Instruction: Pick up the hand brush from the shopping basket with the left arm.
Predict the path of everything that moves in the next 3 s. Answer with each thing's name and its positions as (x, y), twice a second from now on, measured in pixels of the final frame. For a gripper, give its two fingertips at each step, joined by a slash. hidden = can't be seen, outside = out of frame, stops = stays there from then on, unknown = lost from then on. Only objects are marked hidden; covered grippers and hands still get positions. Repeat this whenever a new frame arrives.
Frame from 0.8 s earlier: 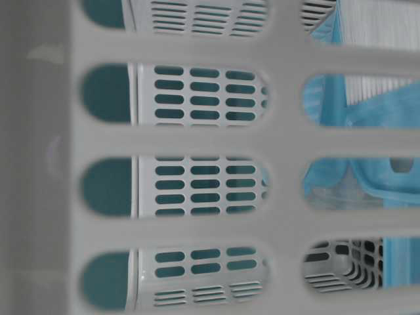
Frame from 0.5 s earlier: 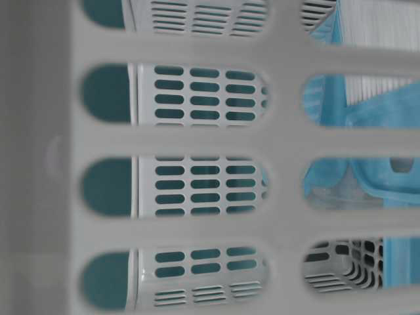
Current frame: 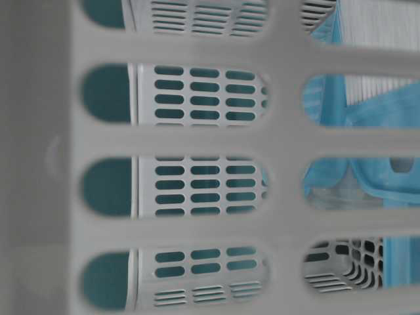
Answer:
black robot gripper: outside (135, 271)/(135, 279) (206, 269)/(206, 277) (349, 269)/(349, 278) (419, 261)/(419, 276) (419, 263)/(419, 278) (419, 256)/(419, 269)

